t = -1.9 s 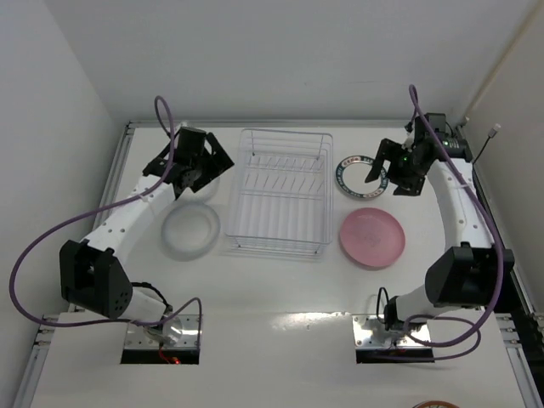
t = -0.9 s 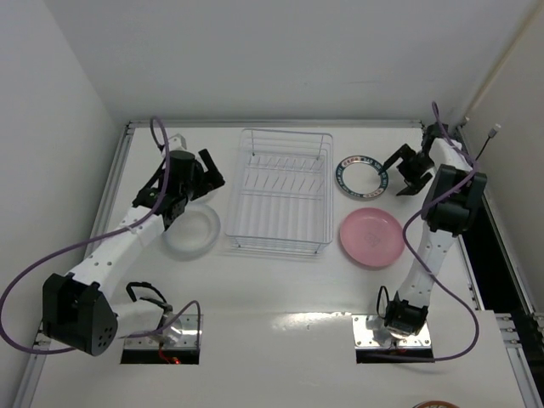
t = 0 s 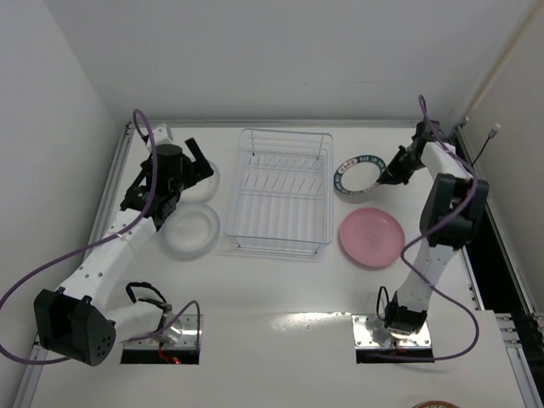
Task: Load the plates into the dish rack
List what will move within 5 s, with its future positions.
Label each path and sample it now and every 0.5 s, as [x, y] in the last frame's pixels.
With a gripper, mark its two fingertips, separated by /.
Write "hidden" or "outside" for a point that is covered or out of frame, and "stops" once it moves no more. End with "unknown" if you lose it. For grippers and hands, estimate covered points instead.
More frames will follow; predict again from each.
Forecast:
white plate with green patterned rim: [360, 175] [385, 136] [339, 151] [330, 159] [326, 162] [318, 169] stops
robot's left gripper: [178, 174]/[206, 162] [176, 183]/[203, 168] [175, 184]/[202, 168] [175, 184]/[202, 168] [174, 184]/[201, 168] [174, 184]/[201, 169] [172, 185]/[201, 174] [182, 187]/[210, 179] [186, 184]/[214, 175] stops
robot's right gripper: [380, 180]/[380, 180] [405, 140]/[405, 140] [355, 145]/[355, 145] [350, 151]/[350, 151] [339, 155]/[341, 155] [324, 168]/[329, 168] [318, 156]/[339, 157] [353, 172]/[376, 178] [391, 218]/[412, 232] [391, 244]/[401, 255] [385, 253]/[385, 253]

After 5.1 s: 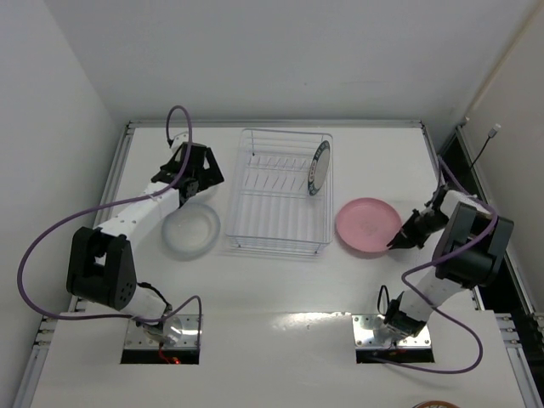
pink plate: [369, 225] [376, 143] [339, 130] [316, 165] [295, 168] [279, 168] [270, 159] [269, 162] [266, 160] [274, 168] [279, 173]
robot's left gripper: [187, 186]/[215, 176] [189, 176]/[216, 164] [181, 172]/[210, 158] [173, 193]/[204, 182] [181, 205]/[213, 197] [215, 193]/[245, 195] [260, 208]/[287, 228] [247, 204]/[270, 218] [249, 203]/[269, 213] [247, 201]/[268, 214] [265, 198]/[280, 215]
robot's right gripper: [389, 245]/[389, 245] [414, 145]/[414, 145] [374, 139]/[374, 139] [346, 173]/[346, 173] [323, 175]/[323, 175] [310, 180]/[310, 180] [299, 174]/[299, 174] [300, 180]/[300, 180] [293, 177]/[293, 177] [304, 181]/[304, 182] [310, 185]/[310, 185]

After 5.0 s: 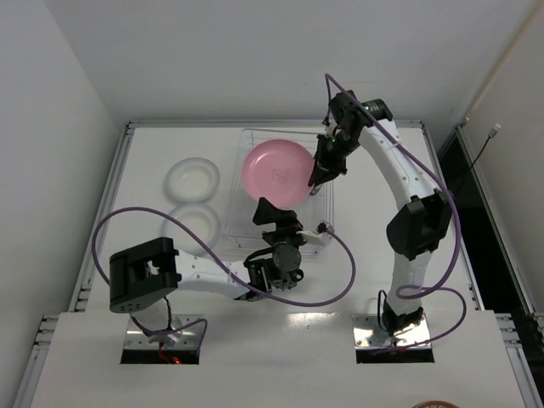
pink plate: [279, 173] [272, 170] [270, 179] [269, 167] [269, 150] [270, 112] [285, 115] [298, 145] [301, 156] [305, 164] [313, 166]
robot's left gripper: [265, 198]/[280, 215] [264, 196]/[277, 212] [264, 195]/[277, 211] [268, 196]/[272, 201] [275, 177]/[279, 182] [280, 108]/[290, 111] [290, 126]/[297, 124] [302, 139]/[308, 135] [304, 158]/[311, 154] [309, 158]/[316, 155] [312, 155]/[333, 148]
robot's right gripper: [310, 185]/[310, 185] [305, 185]/[305, 185] [302, 192]/[302, 192] [298, 197]/[298, 197] [299, 166]/[311, 174] [334, 146]/[343, 159] [331, 171]/[340, 185] [333, 172]/[341, 184] [334, 174]/[343, 187] stops

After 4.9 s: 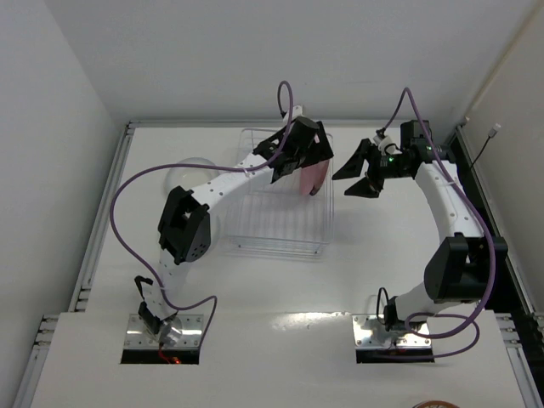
translucent white deep plate: [192, 180] [192, 180] [192, 180] [192, 180] [192, 180] [191, 184] [195, 178] [200, 171] [219, 156] [259, 137] [295, 136]
robot's left gripper: [310, 157]/[331, 150] [303, 131]/[331, 129] [174, 110]/[206, 102] [177, 162]/[206, 159] [196, 190]/[222, 191] [209, 189]/[217, 189] [208, 178]/[212, 178] [210, 151]/[210, 151] [209, 102]/[209, 102] [250, 100]/[250, 100] [290, 120]/[290, 120]

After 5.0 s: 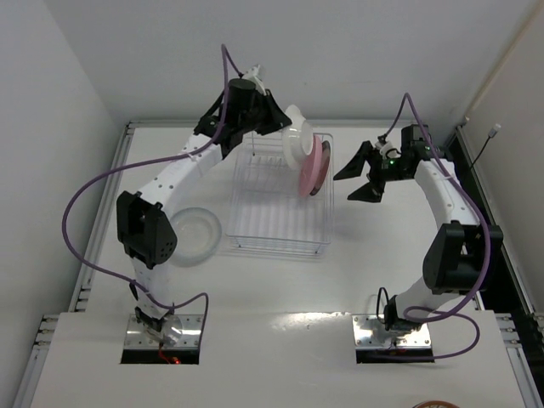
translucent white deep plate: [297, 138] [298, 149] [297, 158] [297, 167] stops
robot's left gripper: [290, 120]/[290, 120] [289, 137]/[289, 137] [293, 140]/[293, 140] [297, 148]/[297, 148] [298, 149]/[298, 149] [296, 152]/[296, 152] [291, 154]/[299, 154] [284, 163]/[307, 165] [293, 147]/[317, 149] [297, 142]/[318, 143] [294, 141]/[313, 140]
robot's right gripper: [336, 178]/[347, 196] [336, 180]/[348, 198] [336, 181]/[347, 199] [336, 181]/[347, 200] [336, 186]/[347, 204] stops

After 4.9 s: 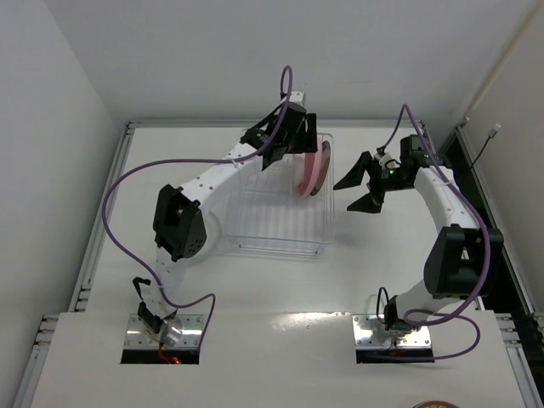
robot's left gripper: [294, 141]/[314, 141] [290, 143]/[307, 142] [297, 147]/[309, 146] [299, 147]/[310, 146] [301, 148]/[312, 147] [299, 149]/[314, 148] [298, 149]/[315, 149] [286, 125]/[301, 128] [173, 156]/[202, 146] [190, 212]/[216, 202] [199, 225]/[223, 216]

